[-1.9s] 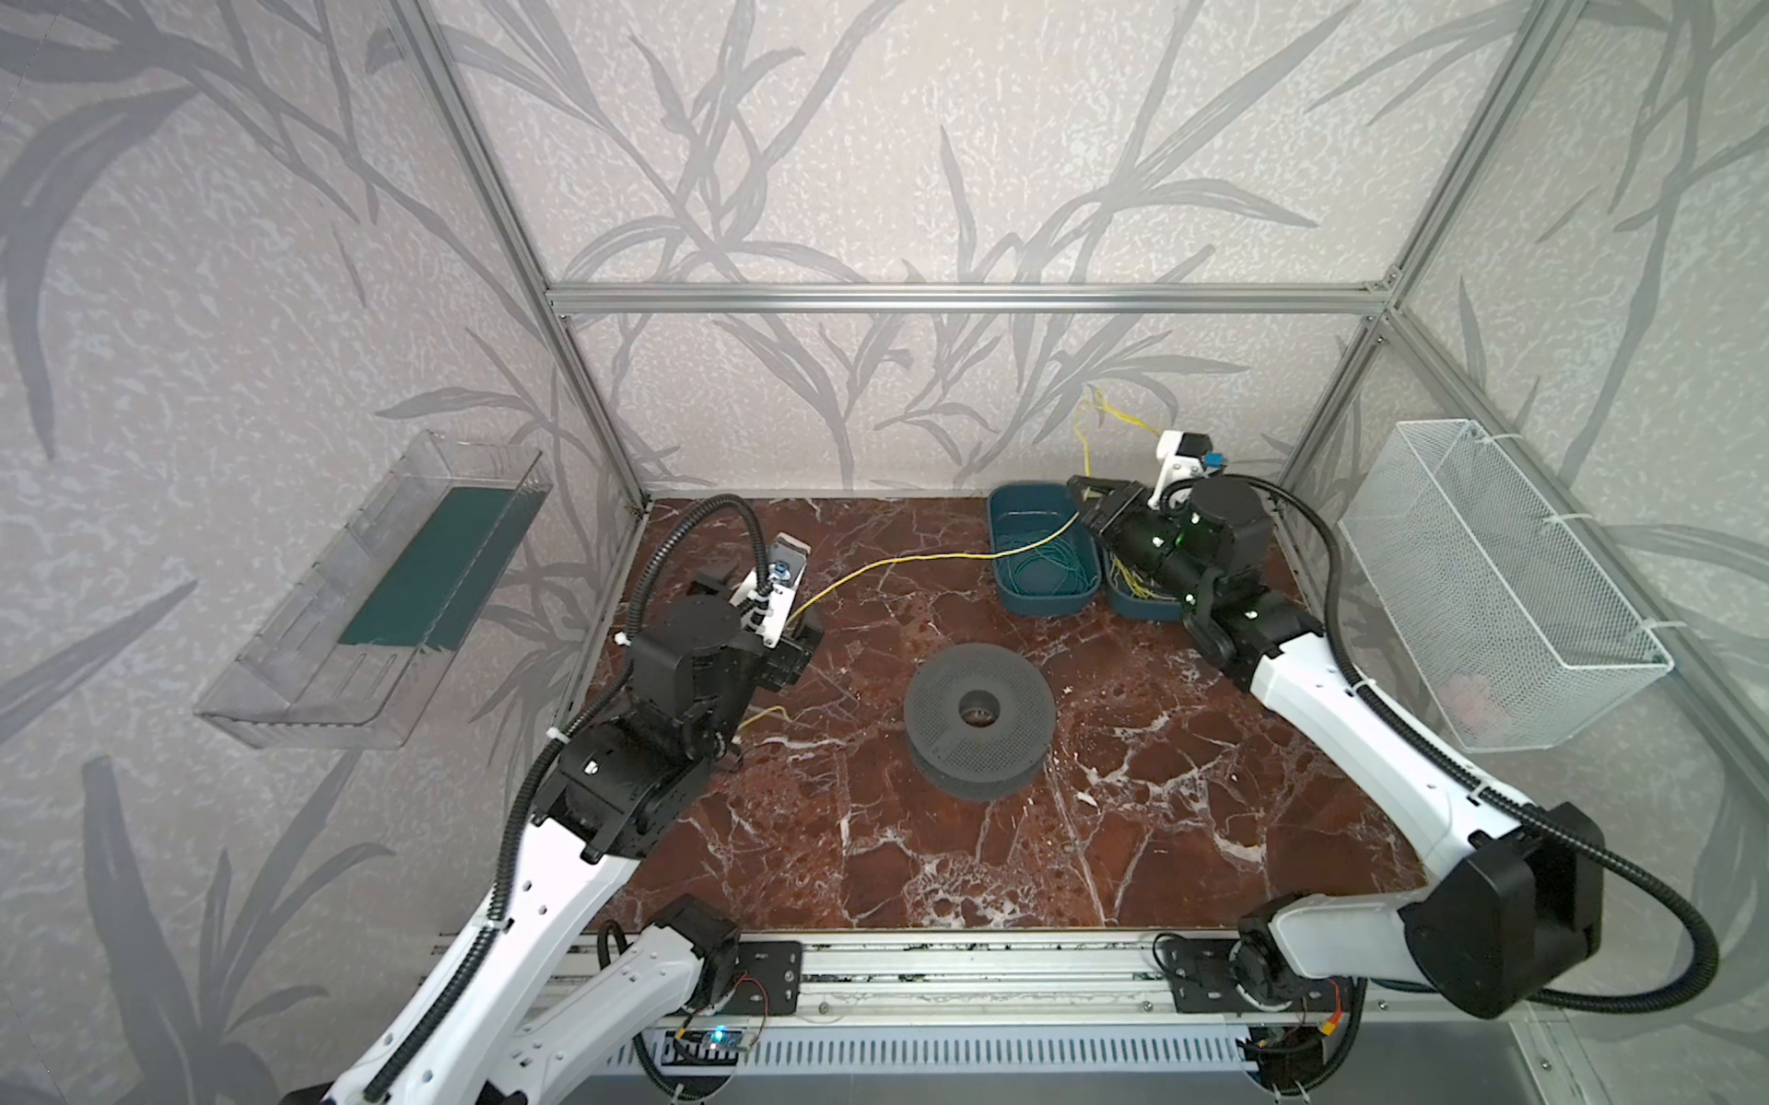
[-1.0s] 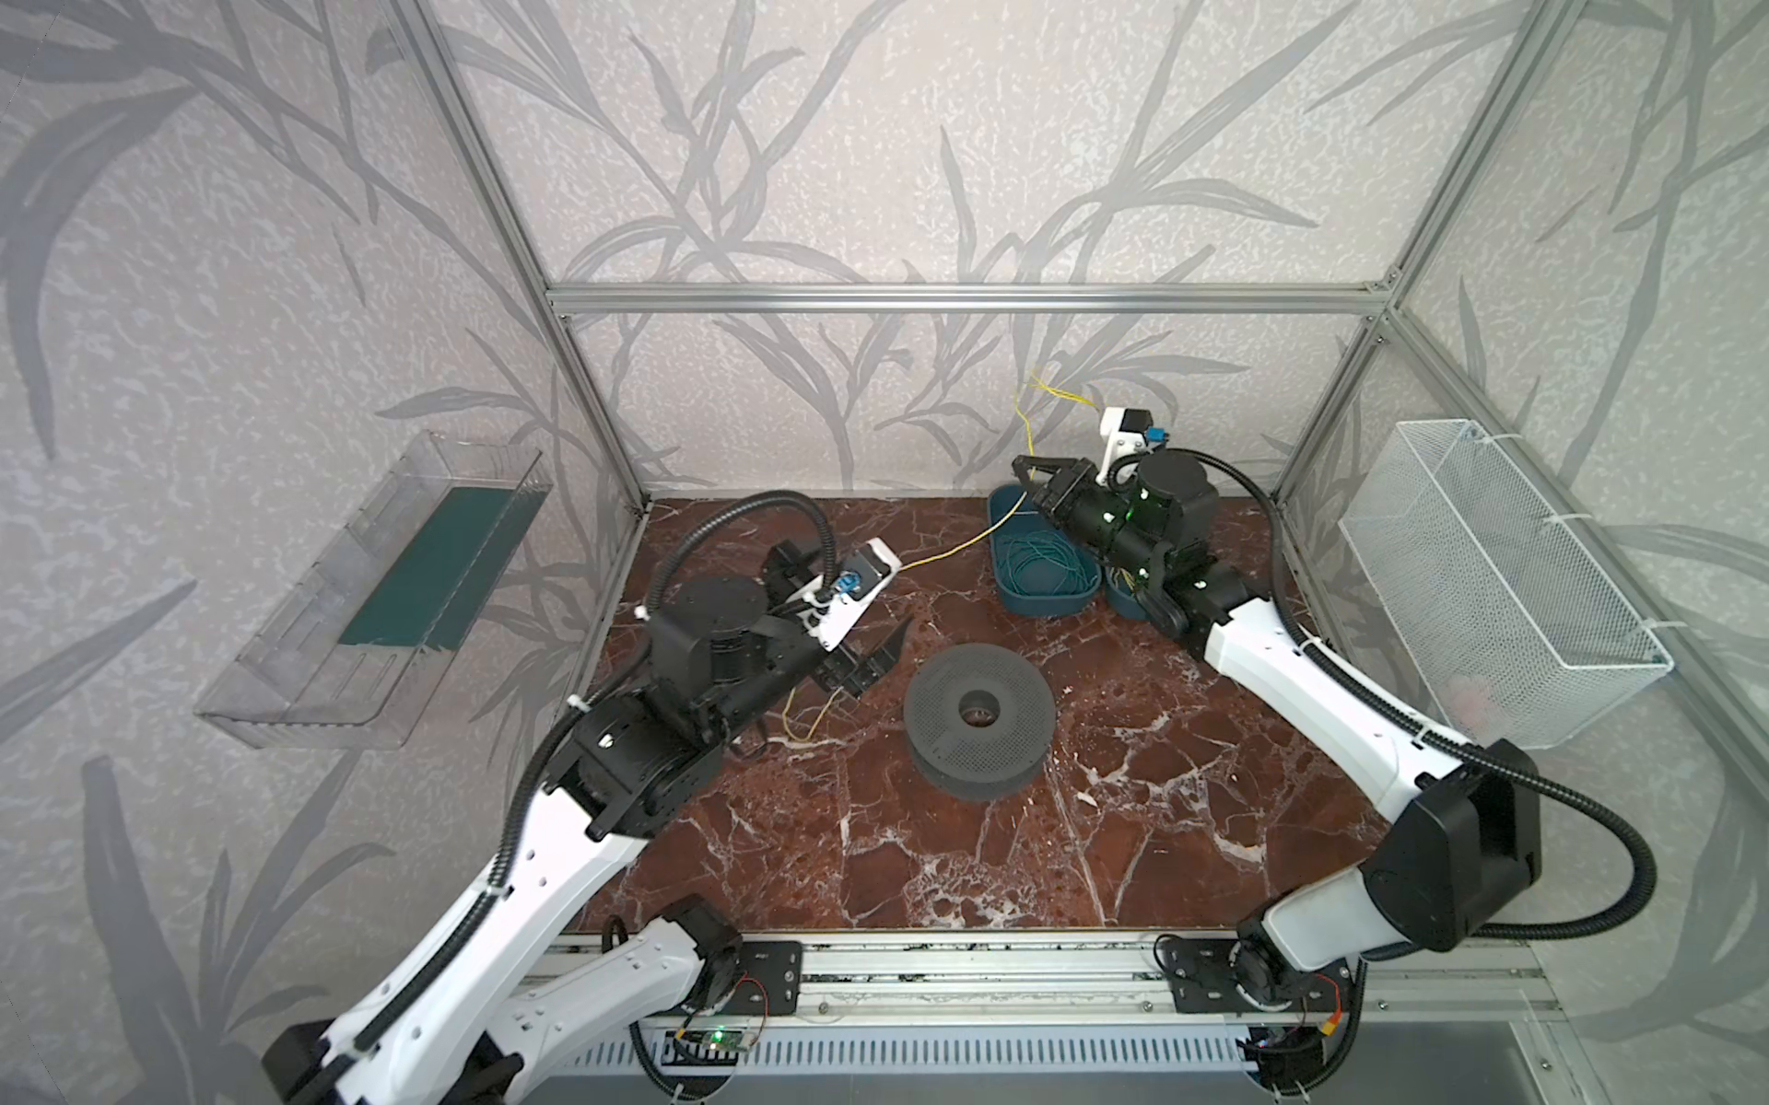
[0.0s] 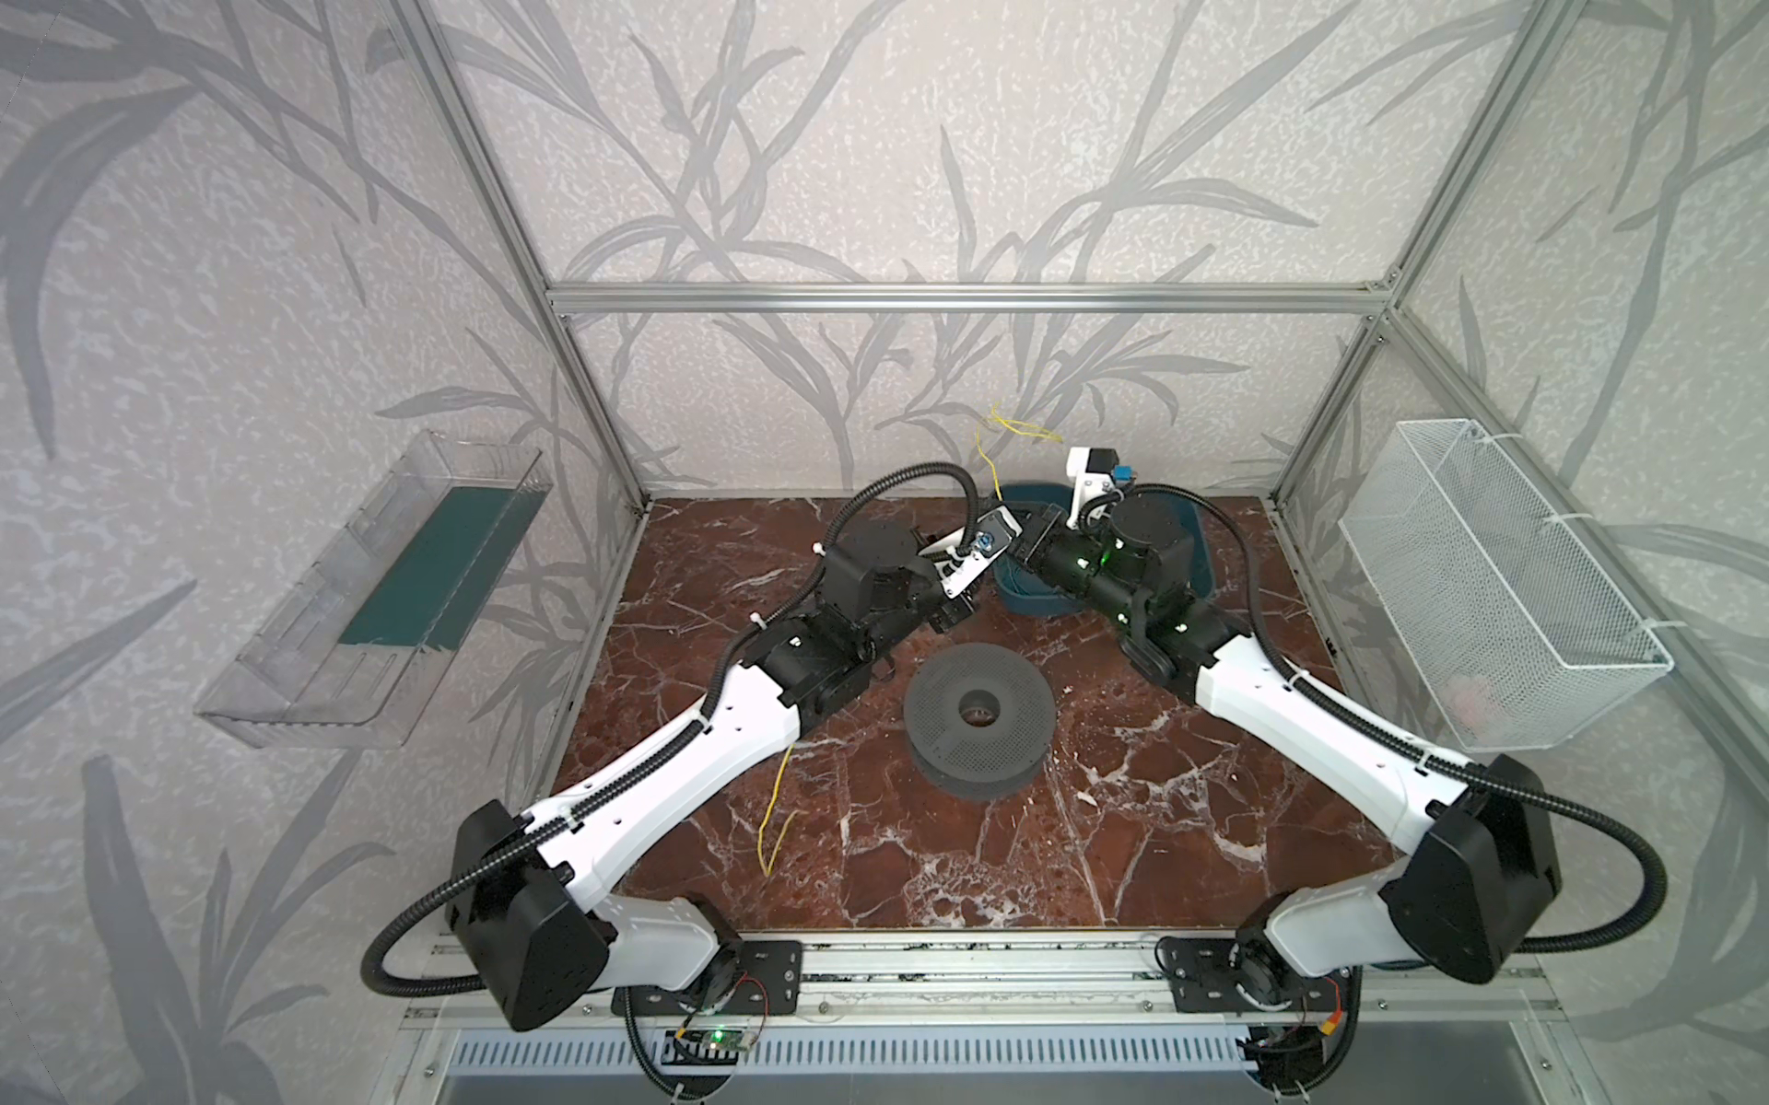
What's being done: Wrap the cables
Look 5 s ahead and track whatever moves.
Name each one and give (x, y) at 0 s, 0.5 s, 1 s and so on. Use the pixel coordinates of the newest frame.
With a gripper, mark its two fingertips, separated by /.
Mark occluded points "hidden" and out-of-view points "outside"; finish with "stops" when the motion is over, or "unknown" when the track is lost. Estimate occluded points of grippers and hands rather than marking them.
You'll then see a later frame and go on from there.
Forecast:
yellow cable: (887, 613) (882, 613) (876, 619) (869, 621) (863, 627) (859, 641) (854, 655) (856, 655) (854, 652) stops
robot's left gripper: (982, 532)/(995, 550) (982, 560)/(1002, 594) (988, 562)/(988, 562) (966, 569)/(966, 569) (968, 584)/(968, 584) (965, 605)/(965, 605) (963, 611)/(963, 611) (956, 611)/(956, 611) (898, 615)/(898, 616) (893, 610)/(893, 610) (909, 609)/(909, 609)
robot's right gripper: (983, 506)/(983, 506) (985, 503)/(986, 503) (986, 508)/(986, 508) (1046, 524)/(1061, 538) (1109, 478)/(1139, 489) (998, 512)/(1031, 489) (1014, 494)/(1022, 489) (1085, 467)/(1085, 467) (1251, 466)/(1251, 466) (1135, 477)/(1161, 491) (1027, 520)/(1069, 504)

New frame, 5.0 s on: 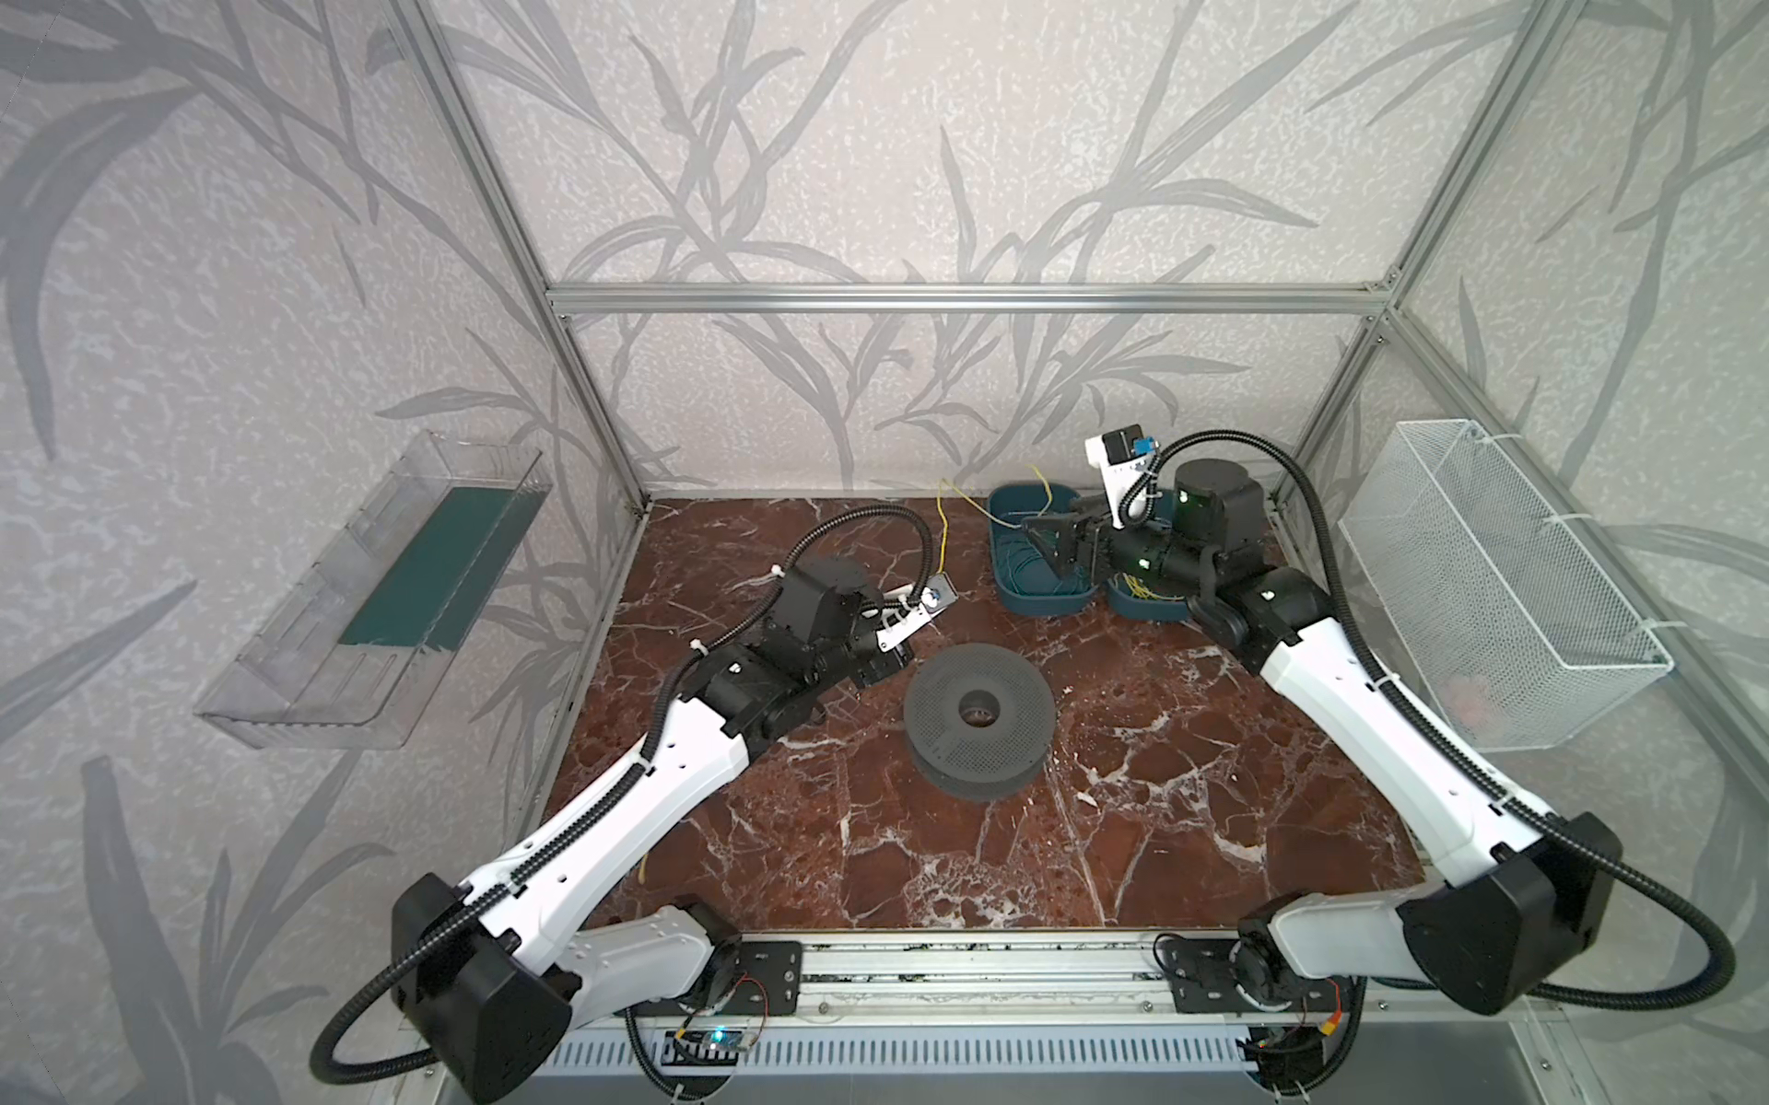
yellow cable: (846, 644) (857, 652) (878, 654) (915, 622) (924, 611) (925, 608) (926, 606) (921, 592) (898, 583) (884, 624) (879, 649)
robot's left gripper: (909, 609)/(909, 609) (915, 615)/(915, 616) (909, 616)/(910, 617) (895, 617)/(895, 617) (892, 621)/(892, 621) (890, 627)/(890, 627) (861, 622)/(889, 683) (871, 626)/(914, 691) (1045, 509)/(1076, 583) (1120, 531)/(1132, 570) (1119, 532)/(1140, 595)
robot's right gripper: (1027, 520)/(1069, 504) (1039, 510)/(1067, 503) (1104, 482)/(1104, 482) (1247, 440)/(1247, 441) (1255, 454)/(1255, 454) (1245, 456)/(1245, 456) (1233, 454)/(1233, 454) (1215, 456)/(1215, 457) (1186, 466)/(1187, 466) (1155, 483)/(1155, 483) (1147, 491)/(1147, 492)

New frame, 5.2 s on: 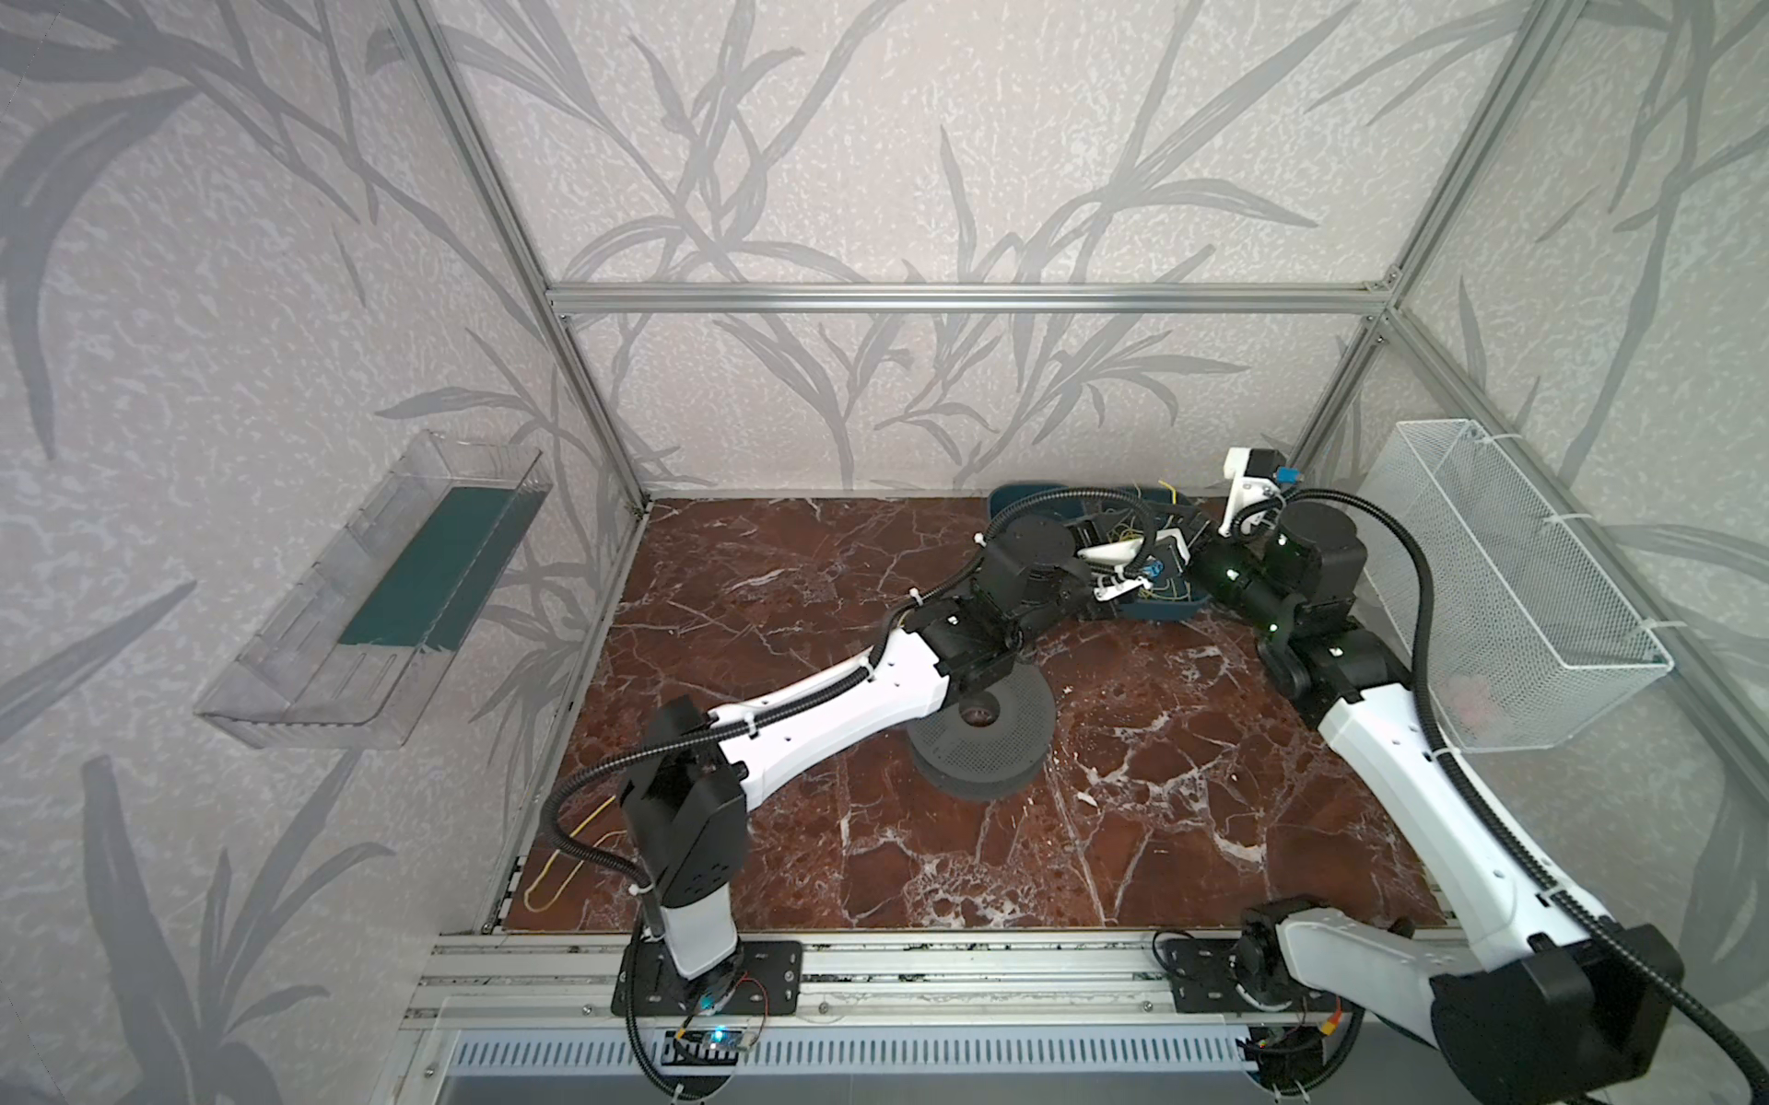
yellow cable: (876, 660) (863, 667) (836, 679) (821, 688) (839, 694) (857, 704) (852, 709) stops
robot's left gripper: (1130, 513)/(1146, 553) (1129, 540)/(1132, 547) (1113, 571)/(1113, 571) (1103, 588)/(1103, 588) (1092, 601)/(1092, 601) (1076, 603)/(1076, 603) (1071, 604)/(1071, 604) (1069, 604)/(1069, 604) (1068, 602)/(1068, 602) (1083, 594)/(1083, 594) (1082, 583)/(1082, 583)
robot's right gripper: (1139, 505)/(1140, 505) (1147, 506)/(1148, 506) (1154, 500)/(1172, 513) (1190, 498)/(1207, 512) (1152, 537)/(1165, 547) (1128, 567)/(1151, 566) (1130, 576)/(1148, 573) (1129, 574)/(1141, 573) (1135, 579)/(1136, 579) (1181, 578)/(1181, 578) (1195, 573)/(1195, 573)

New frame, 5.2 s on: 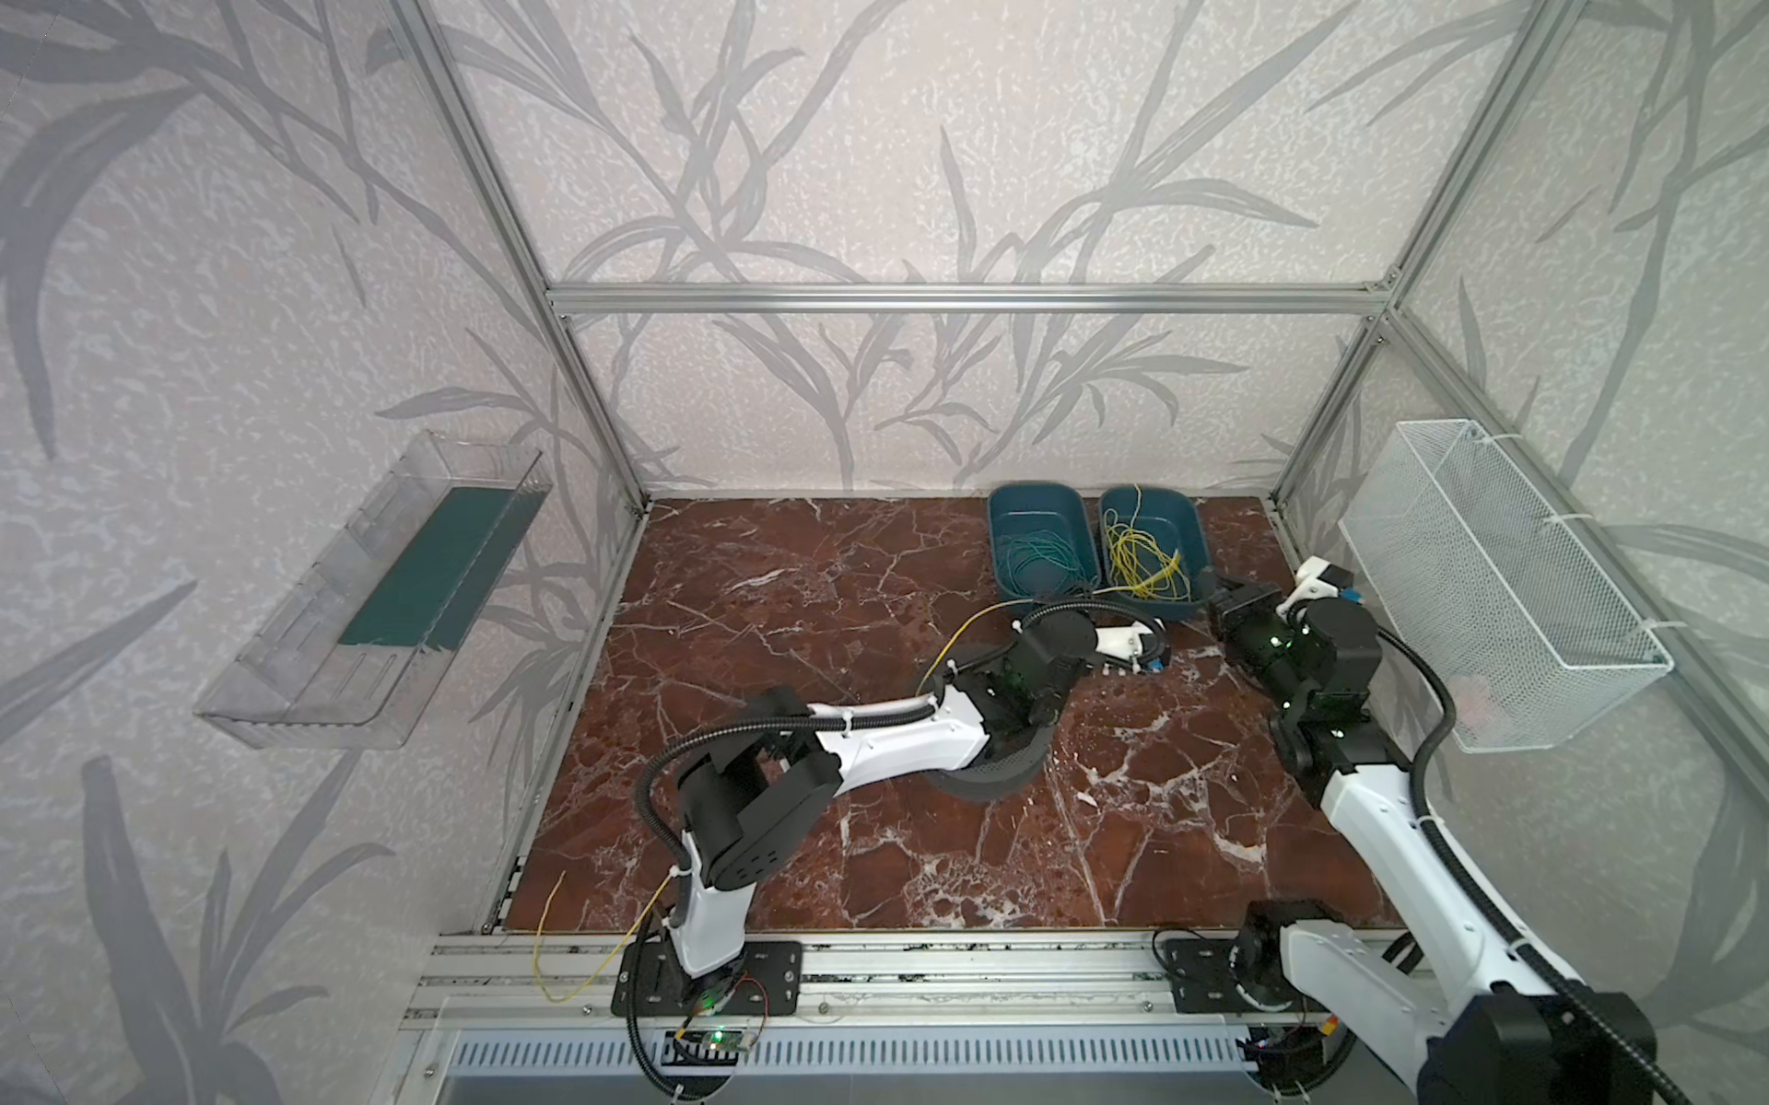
yellow cable: (857, 718) (835, 742) (825, 767) (810, 782) (778, 752) (803, 679) (824, 635) (827, 633) (878, 601) (937, 509) (1010, 430)
robot's left gripper: (1084, 582)/(1084, 582) (1034, 587)/(1034, 587) (1050, 574)/(1050, 574) (1058, 611)/(1058, 611) (1068, 618)/(1068, 618) (1017, 580)/(1061, 658) (861, 604)/(923, 660) (820, 639)/(856, 664) (838, 663)/(839, 663) (909, 564)/(909, 565) (978, 489)/(978, 489)
robot's right gripper: (1212, 568)/(1212, 568) (1262, 553)/(1262, 556) (1178, 554)/(1185, 579) (1104, 570)/(1111, 587) (1105, 569)/(1105, 569) (1150, 531)/(1150, 532) (1160, 529)/(1161, 529) (1170, 523)/(1170, 523) (1197, 513)/(1197, 514) (1212, 513)/(1228, 538) (1171, 551)/(1193, 558)

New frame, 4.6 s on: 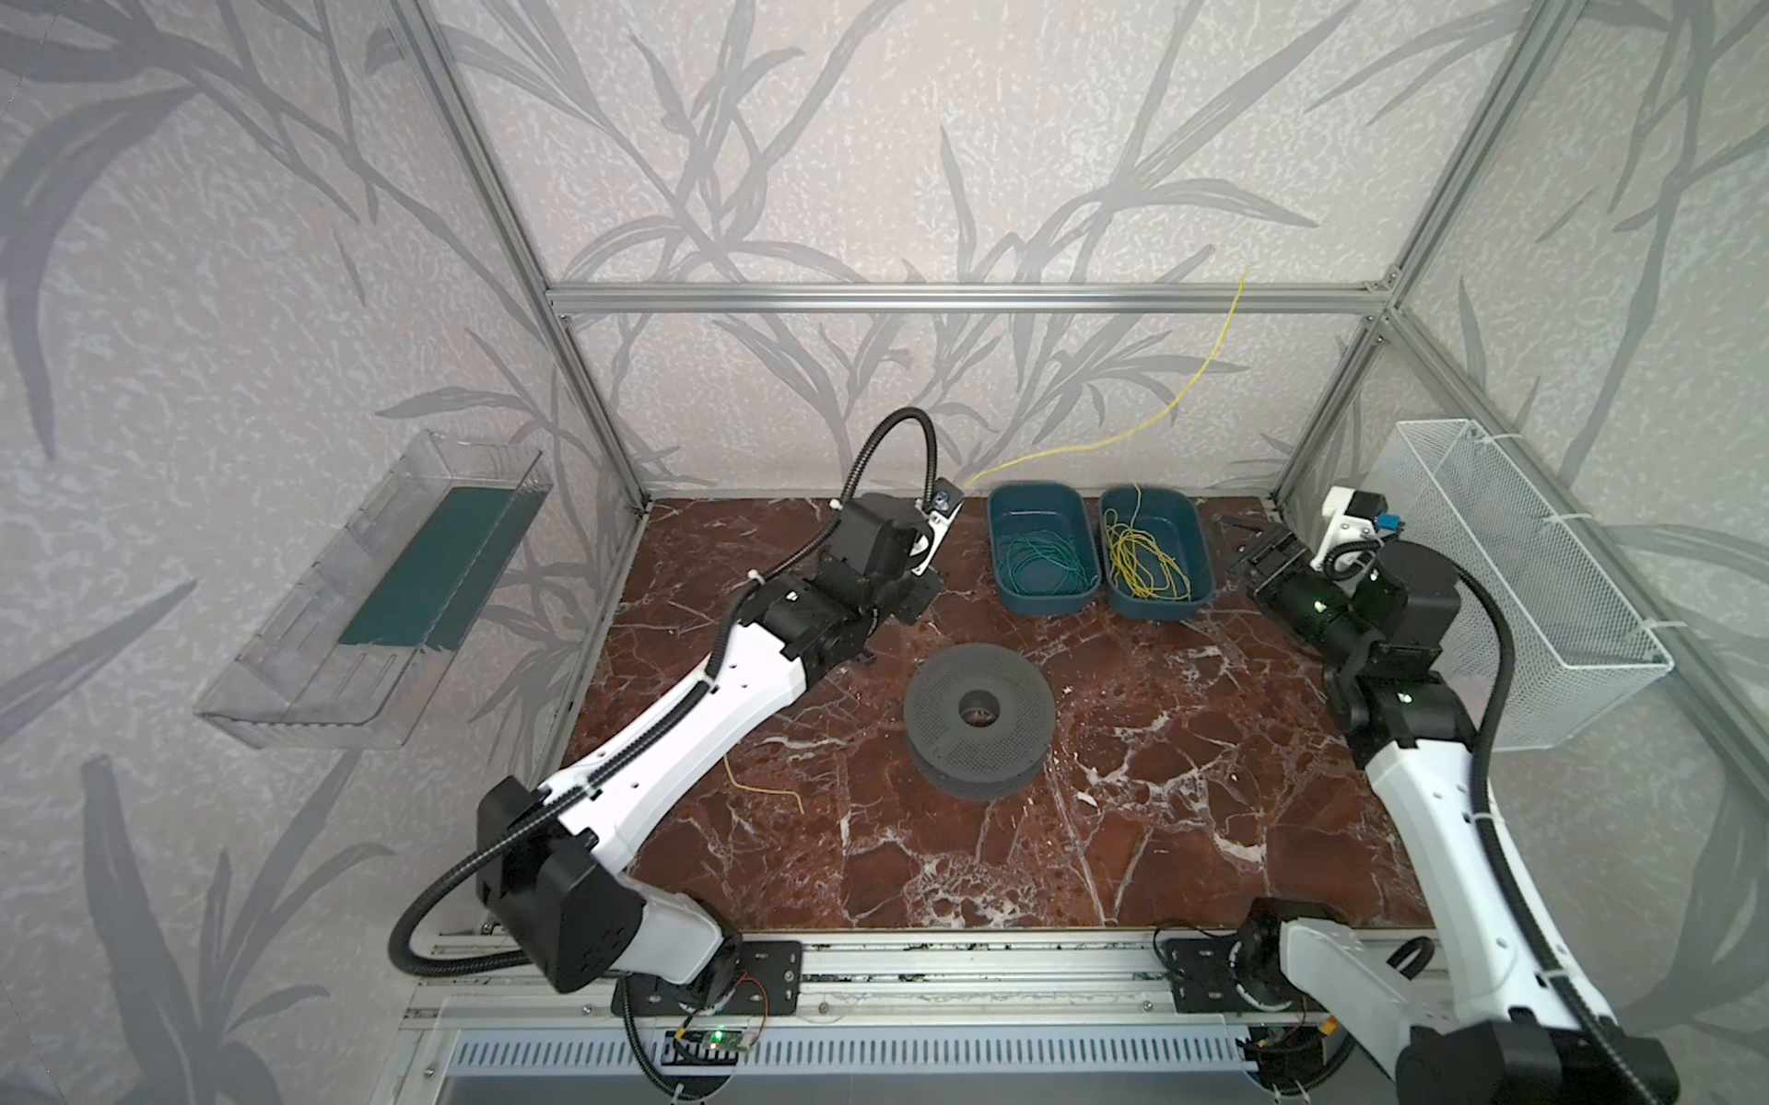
yellow cable: (945, 497) (1020, 420) (1089, 406) (1125, 392) (1114, 390) (1122, 412) (1189, 423) (1249, 454) (1268, 460) (1310, 467) (1324, 470)
robot's left gripper: (925, 548)/(925, 548) (986, 479)/(986, 479) (1020, 486)/(1020, 486) (1027, 488)/(1027, 488) (1021, 491)/(1033, 500) (980, 481)/(1015, 505) (851, 620)/(893, 632) (879, 729)/(913, 731) (891, 727)/(926, 722) (922, 730)/(938, 724) (937, 693)/(938, 693)
robot's right gripper: (1214, 518)/(1233, 543) (1129, 575)/(1151, 577) (992, 583)/(1019, 565) (966, 538)/(974, 533) (964, 524)/(964, 524) (972, 516)/(972, 516) (1023, 501)/(1023, 501) (1098, 483)/(1098, 483) (1134, 476)/(1134, 477) (1159, 488)/(1160, 488) (1171, 490)/(1171, 490)

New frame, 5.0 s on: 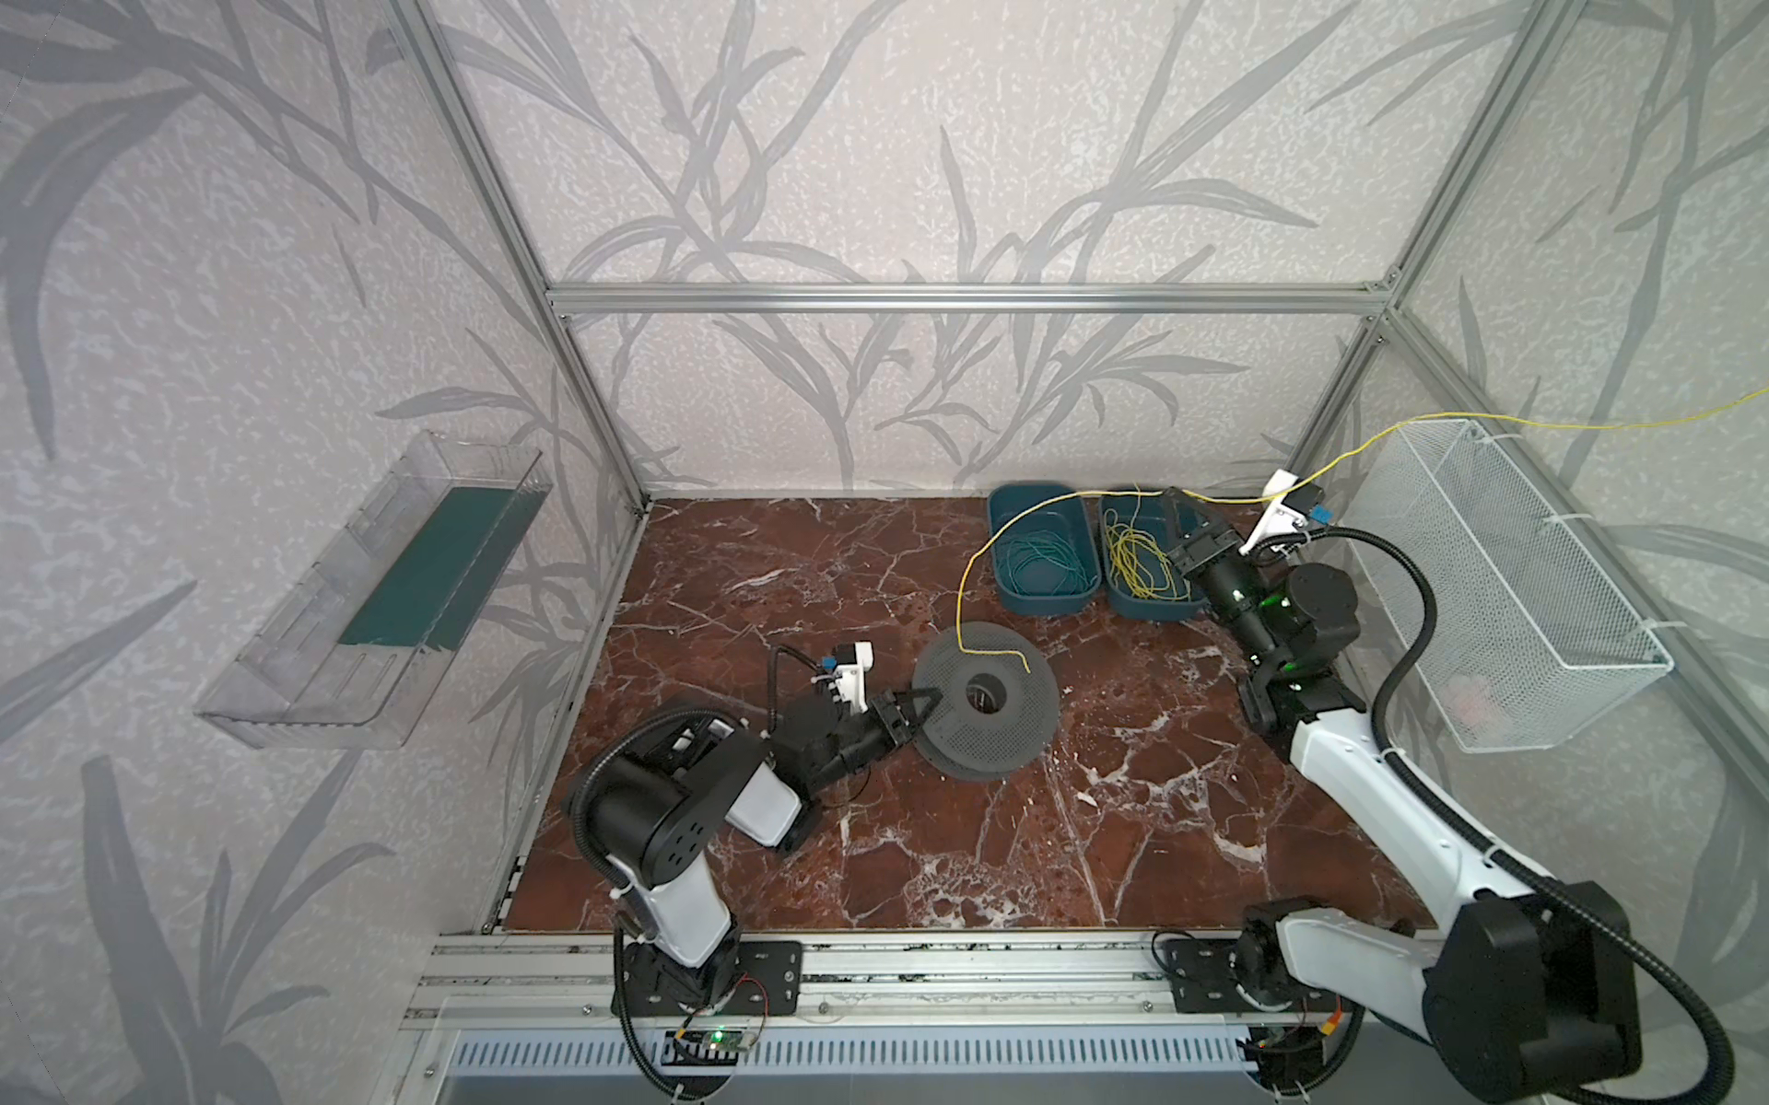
yellow cable: (1324, 470) (1331, 486) (1339, 503) (1346, 519) stops
grey spool: (981, 702) (953, 680) (924, 657) (895, 635) (899, 637) (901, 638) (901, 638) (901, 638) (901, 638) (901, 638) (894, 655)
robot's left gripper: (937, 694)/(938, 693) (883, 623)/(884, 623) (922, 635)/(923, 635) (931, 628)/(932, 628) (936, 630)/(936, 630) (938, 632)/(938, 632) (934, 629)/(943, 629) (932, 629)/(946, 629) (934, 630)/(948, 630) (935, 627)/(950, 628) (917, 600)/(938, 601)
robot's right gripper: (1171, 490)/(1171, 490) (1186, 496)/(1187, 496) (1195, 516)/(1195, 516) (1203, 531)/(1203, 531) stops

